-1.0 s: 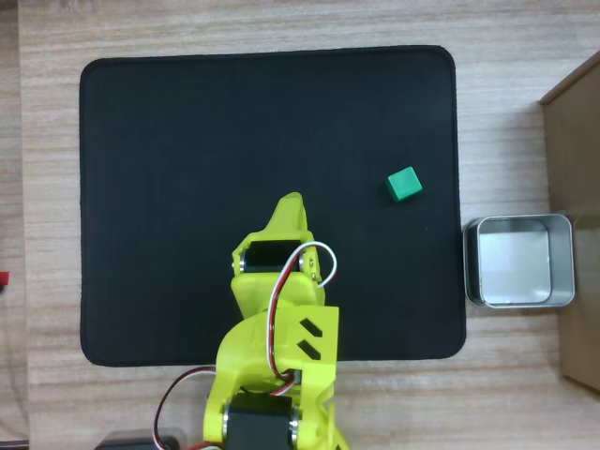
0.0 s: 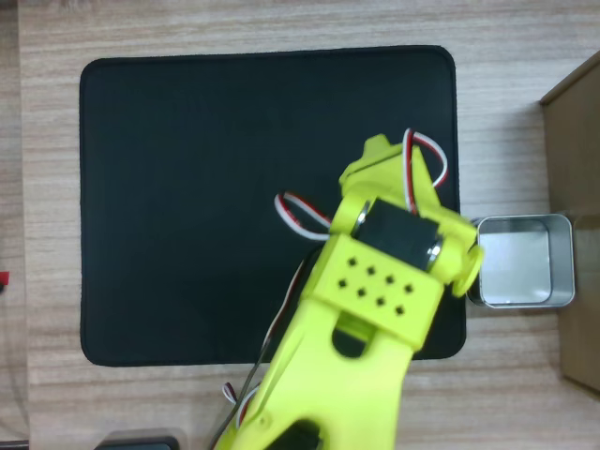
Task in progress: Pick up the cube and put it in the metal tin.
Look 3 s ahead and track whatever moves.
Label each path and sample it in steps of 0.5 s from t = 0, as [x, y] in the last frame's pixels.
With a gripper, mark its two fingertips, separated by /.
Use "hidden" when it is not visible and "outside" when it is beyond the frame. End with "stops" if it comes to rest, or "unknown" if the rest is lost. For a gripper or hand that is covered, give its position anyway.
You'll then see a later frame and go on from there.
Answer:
green cube: hidden hidden [443, 172] [528, 208] [556, 243] [528, 255] [506, 256]
gripper: [402, 201]/[385, 152] [415, 210]/[404, 180] [423, 190]/[422, 174] [563, 226]/[569, 210] [566, 254]/[562, 238] [516, 246]/[509, 198] [394, 183]/[397, 159]

